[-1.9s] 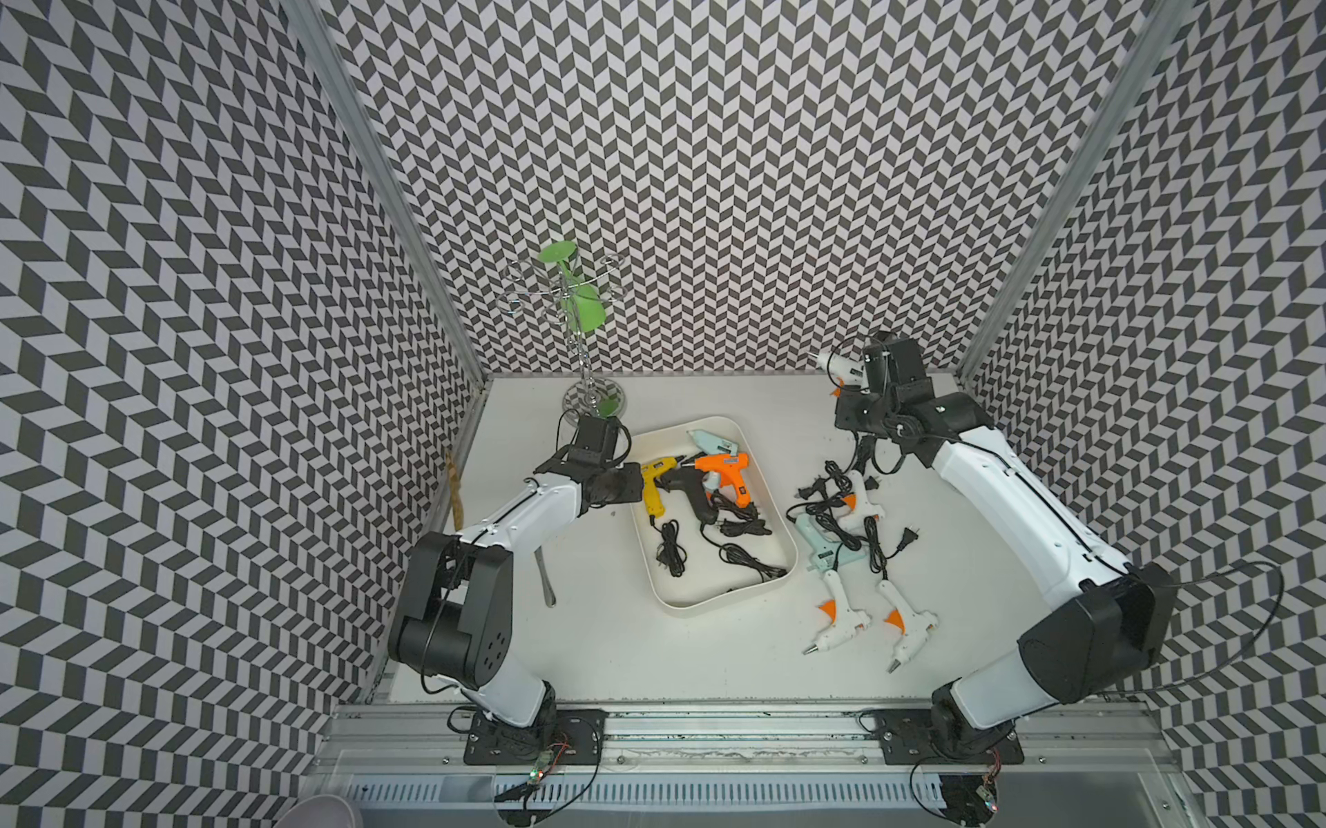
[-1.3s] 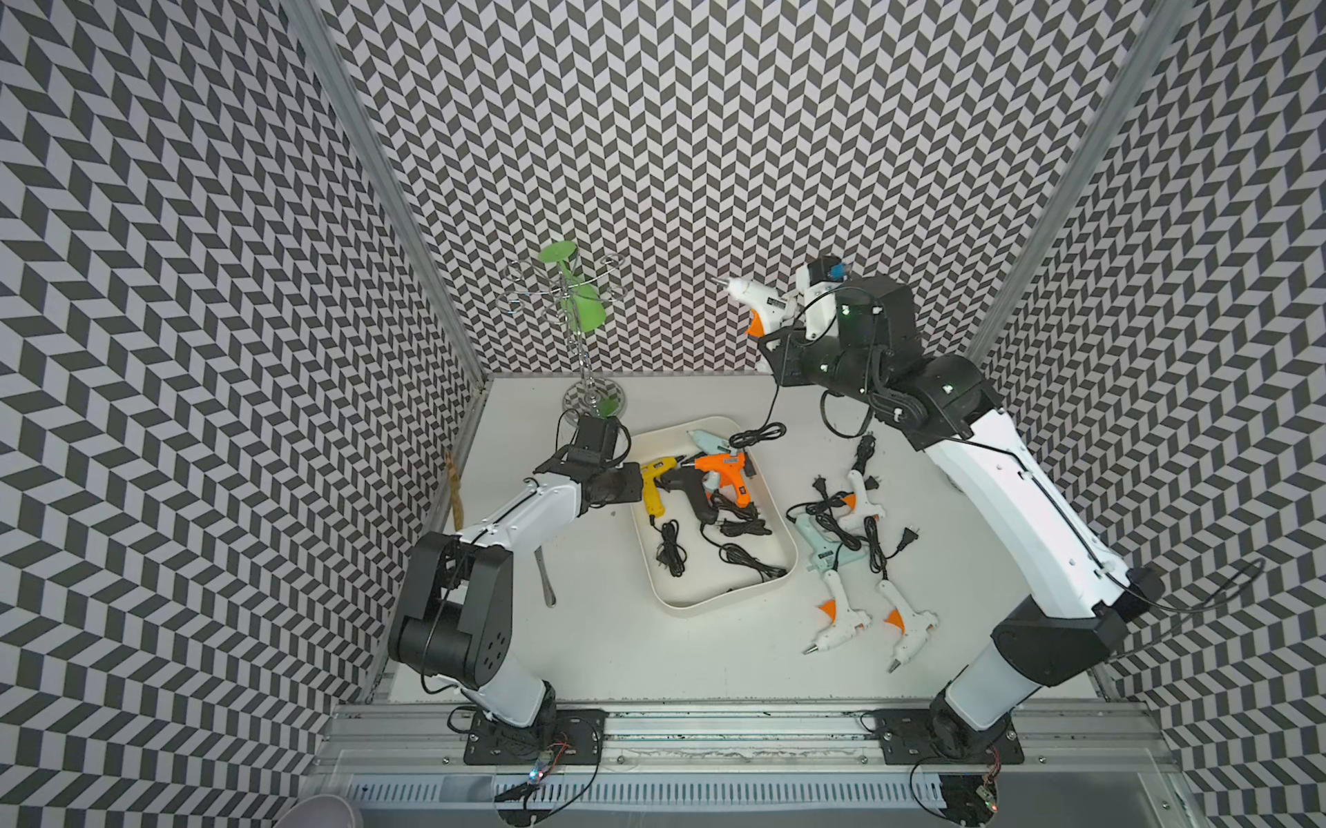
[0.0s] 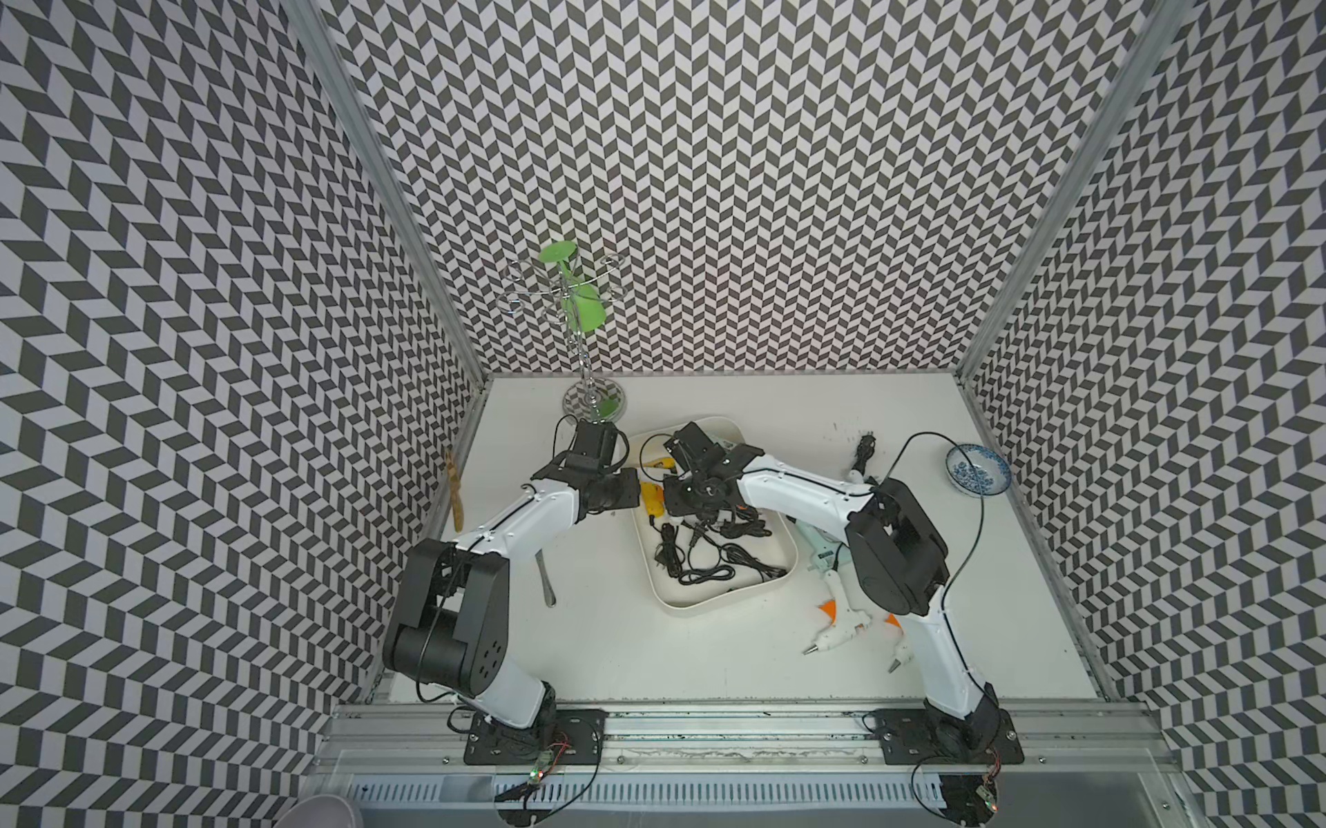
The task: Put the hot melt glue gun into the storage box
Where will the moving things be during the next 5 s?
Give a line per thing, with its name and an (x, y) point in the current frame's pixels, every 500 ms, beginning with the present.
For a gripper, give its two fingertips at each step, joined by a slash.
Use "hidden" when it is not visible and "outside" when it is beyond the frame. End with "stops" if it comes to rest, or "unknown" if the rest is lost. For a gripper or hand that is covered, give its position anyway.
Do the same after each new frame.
white glue gun with orange trigger: (860, 499) (860, 499) (860, 499) (860, 499) (862, 466) (861, 432) (854, 427) (801, 435) (752, 467) (716, 493) (707, 508)
slim white glue gun with orange trigger: (908, 623) (908, 623) (908, 623) (908, 623) (893, 599) (885, 584) (889, 593) stops
robot's right gripper: (667, 505)/(677, 503) (652, 499)/(686, 490) (717, 424)/(758, 418) (841, 473)/(875, 478) (853, 476)/(875, 481) (851, 478)/(869, 482) (847, 478)/(870, 484) (857, 492)/(871, 496) (862, 492)/(874, 495) (871, 400)/(883, 403) (825, 392)/(838, 392)

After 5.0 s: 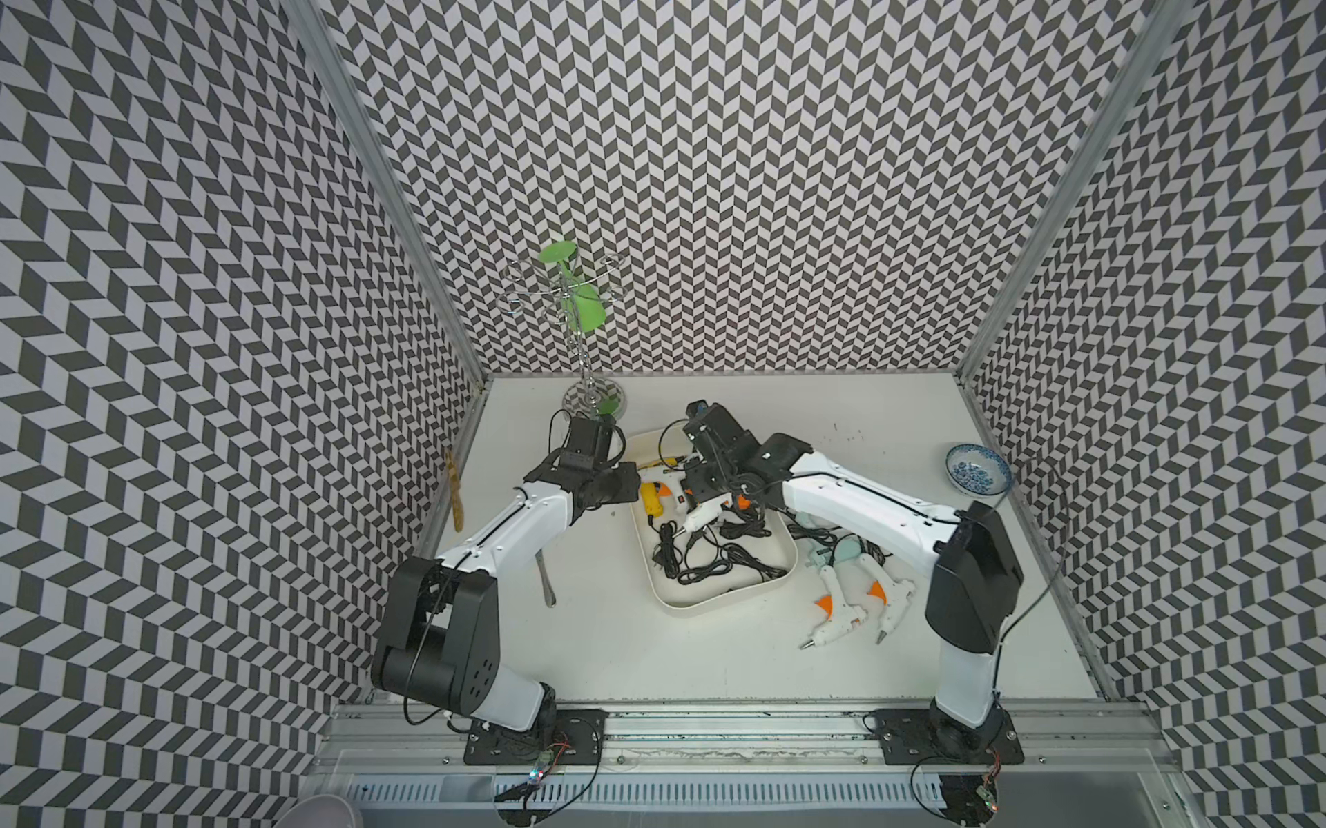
white glue gun with orange trigger: (706, 509) (700, 520) (688, 530) (672, 544) (671, 545) (671, 542) stops
robot's right gripper: (813, 393)/(826, 393) (699, 466)/(710, 462) (677, 488)/(687, 482) (657, 507)/(666, 500) (655, 503)/(664, 495) (635, 510)/(668, 481) (671, 473)/(709, 455) (837, 485)/(877, 496) (855, 544)/(892, 558) (814, 572)/(850, 575) (819, 577)/(841, 577)

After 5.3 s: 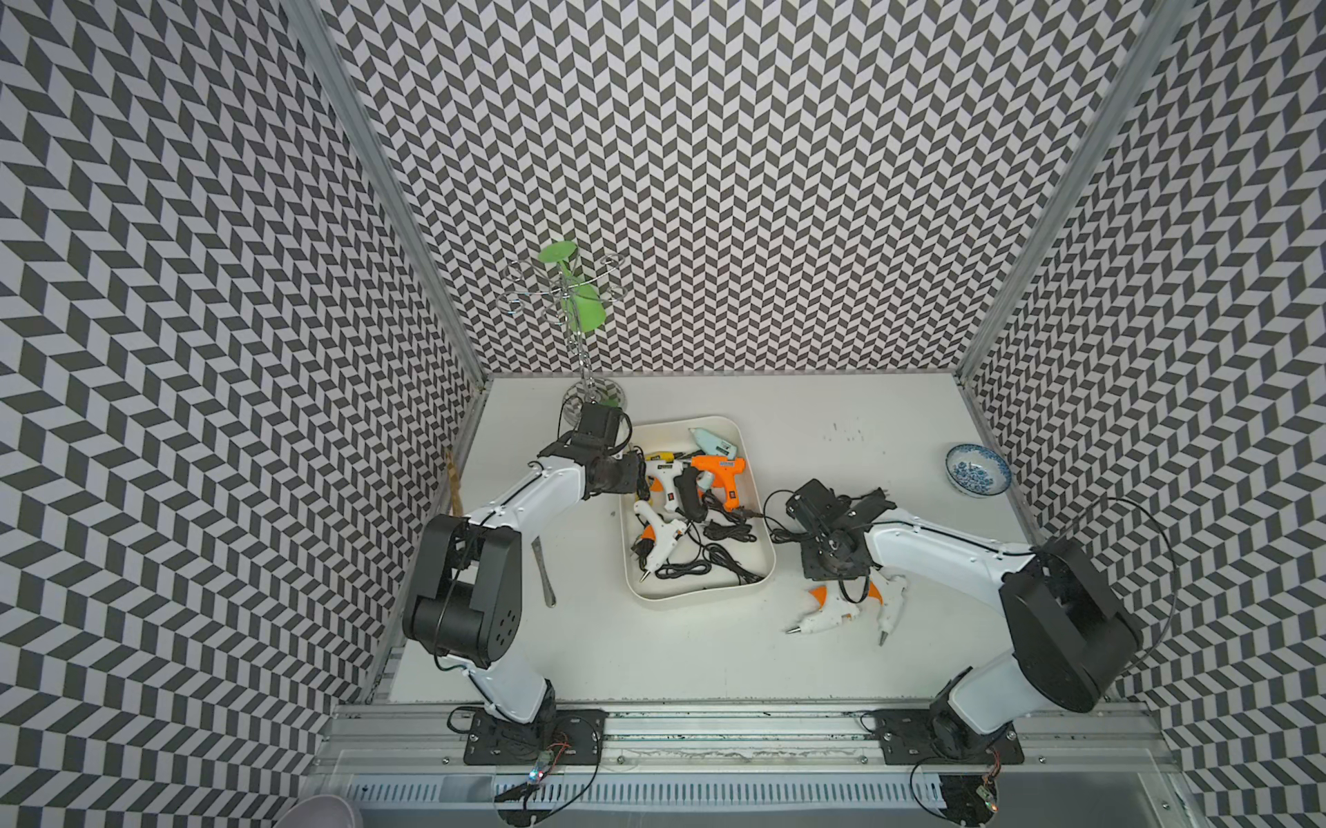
large white glue gun with orange trigger: (827, 604) (821, 524) (881, 546) (934, 491) (877, 539) (870, 569) (883, 579) (885, 582) stops
slim white glue gun with orange trigger: (889, 600) (839, 546) (860, 582) (897, 520) (946, 537) (965, 544) (965, 544) hidden hidden hidden (965, 544)
mint green glue gun: hidden (816, 540) (823, 542) (825, 536) (822, 538) (822, 538) (823, 538) (821, 536) (816, 531) (810, 493) (772, 438)
robot's left gripper: (618, 476)/(629, 477) (619, 475)/(636, 475) (619, 481)/(636, 481) (619, 486)/(637, 486) (620, 486)/(638, 486) (620, 488)/(638, 488) (620, 493)/(639, 493) (621, 502)/(640, 501) (616, 489)/(633, 489) stops
robot's right gripper: (818, 567)/(834, 566) (814, 473)/(831, 472) (880, 500)/(897, 500) (941, 447)/(959, 451) (879, 493)/(895, 496) (874, 535)/(890, 537) (856, 489)/(900, 491) (799, 517)/(830, 510) (793, 517)/(810, 512) (786, 464)/(800, 461) (753, 422)/(768, 417)

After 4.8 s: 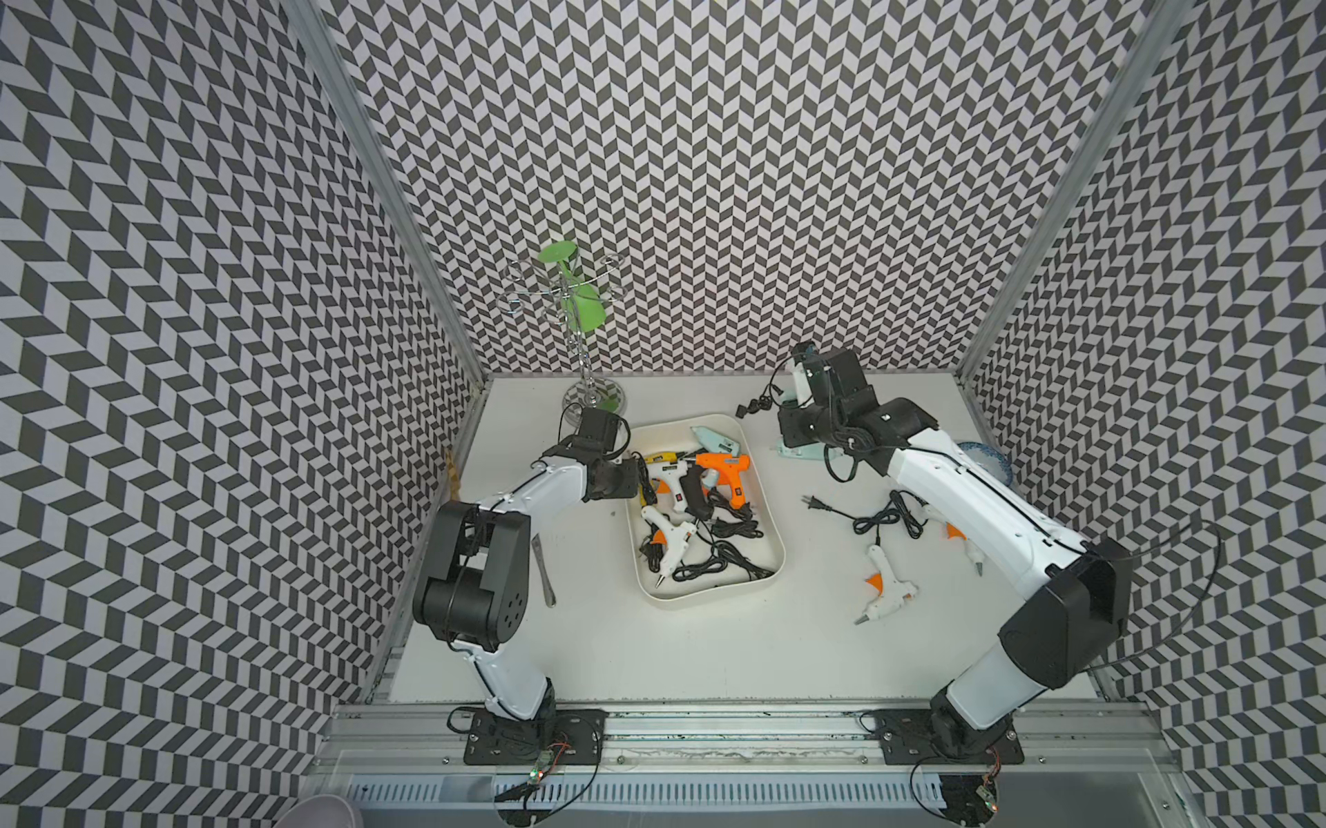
large white glue gun with orange trigger: (887, 590) (887, 590) (887, 590) (887, 590) (887, 590) (887, 590) (882, 590) (858, 578) (835, 552) (837, 511) (854, 496)
slim white glue gun with orange trigger: (965, 544) hidden hidden (965, 544) (965, 544) hidden (965, 544) (965, 544) (965, 544) (883, 511) (789, 472)
mint green glue gun: (810, 441) (724, 464) (717, 550) stops
robot's left gripper: (618, 484)/(635, 483) (620, 484)/(637, 483) (620, 490)/(637, 488) (621, 489)/(638, 488) (620, 490)/(637, 489) (623, 485)/(640, 484) (624, 484)/(641, 483) (623, 472)/(641, 471) (634, 455)/(656, 456) (668, 438)/(693, 444) (720, 462)/(746, 476)
robot's right gripper: (780, 417)/(794, 414) (696, 468)/(711, 461) (696, 525)/(710, 518) (692, 550)/(716, 535) (718, 490)/(765, 472) (847, 544)/(894, 548) (855, 556)/(896, 561) (848, 551)/(865, 553) (833, 534)/(847, 536) (827, 423)/(842, 426) (854, 465)/(869, 469)

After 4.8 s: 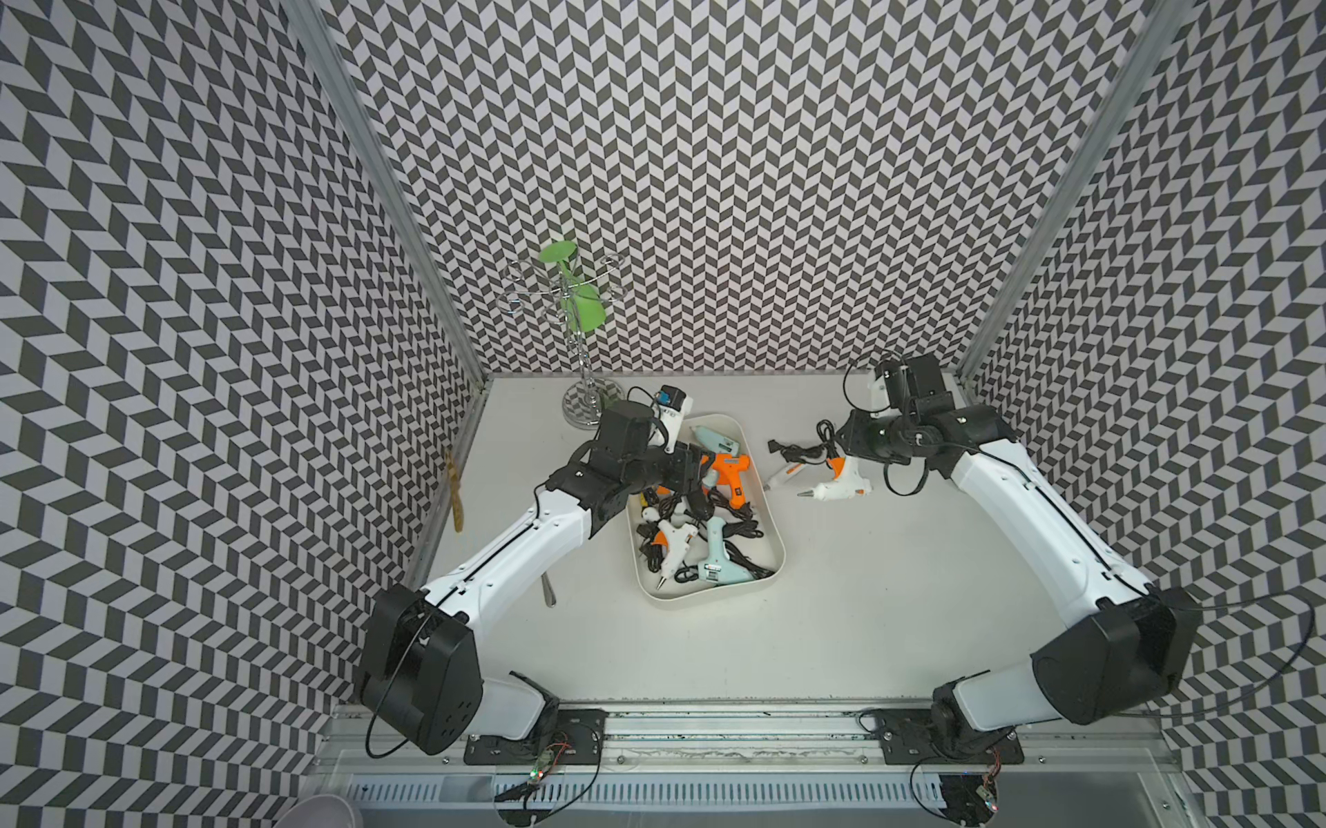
large white glue gun with orange trigger: (841, 482) (868, 511) (868, 517) (866, 513) (860, 507) (860, 493) (856, 493) (854, 493) (864, 479) (890, 445) (909, 427)
mint green glue gun: (721, 559) (721, 559) (721, 559) (721, 559) (727, 551) (711, 559) (682, 566) (669, 569) stops
white storage box: (702, 511) (702, 511) (702, 511) (702, 511) (706, 507) (690, 513) (667, 518) (657, 520) stops
robot's left gripper: (688, 448)/(715, 457) (760, 473)/(787, 492) (789, 474)/(813, 494) (790, 476)/(809, 494) (796, 467)/(806, 476) (772, 475)/(783, 486) (749, 483)/(768, 504) (770, 467)/(792, 491) (777, 476)/(786, 485) (754, 470)/(764, 478) (749, 468)/(760, 476)
robot's right gripper: (840, 437)/(855, 441) (868, 471)/(882, 477) (869, 480)/(881, 487) (869, 476)/(880, 483) (862, 471)/(872, 478) (862, 454)/(872, 462) (858, 456)/(867, 464) (853, 457)/(862, 465) (852, 453)/(860, 461) (903, 409)/(910, 418) (921, 381)/(929, 390)

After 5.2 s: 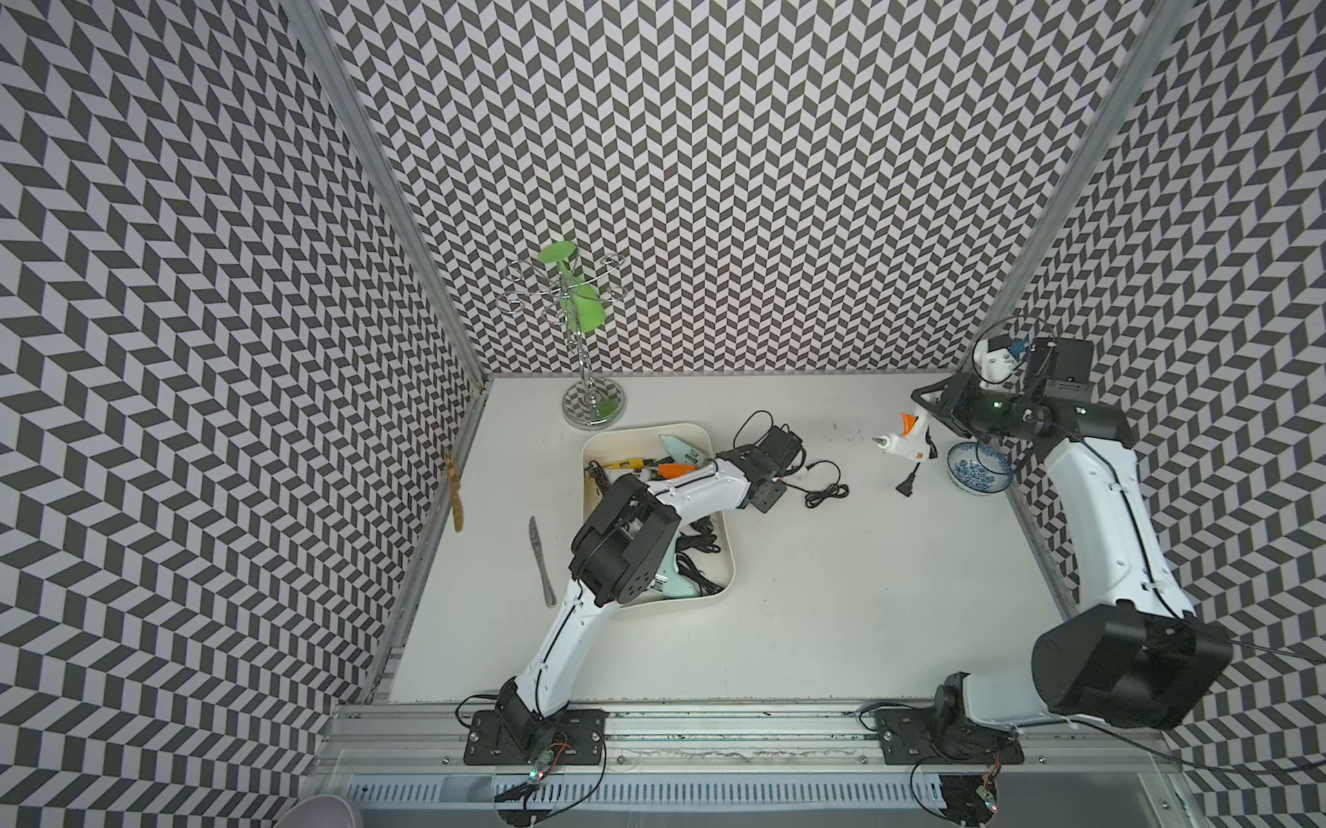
large white glue gun with orange trigger: (908, 437) (895, 457) (794, 478) (717, 517) (703, 544) (677, 535) (694, 567) (701, 568) (703, 560) stops
robot's left gripper: (749, 474)/(766, 489) (740, 444)/(768, 465) (612, 396)/(663, 401) (563, 457)/(613, 452) (557, 460)/(606, 454) (553, 475)/(601, 468) (553, 479)/(600, 471) (562, 492)/(608, 486) (576, 502)/(618, 497) (590, 510)/(629, 507) (590, 509)/(629, 507)
robot's right gripper: (914, 396)/(923, 404) (904, 416)/(916, 423) (783, 430)/(798, 429) (688, 461)/(703, 457) (687, 518)/(700, 513) (643, 472)/(658, 465) (676, 524)/(690, 518) (684, 523)/(704, 516) (715, 464)/(751, 455) (793, 470)/(828, 456) (786, 482)/(817, 463)

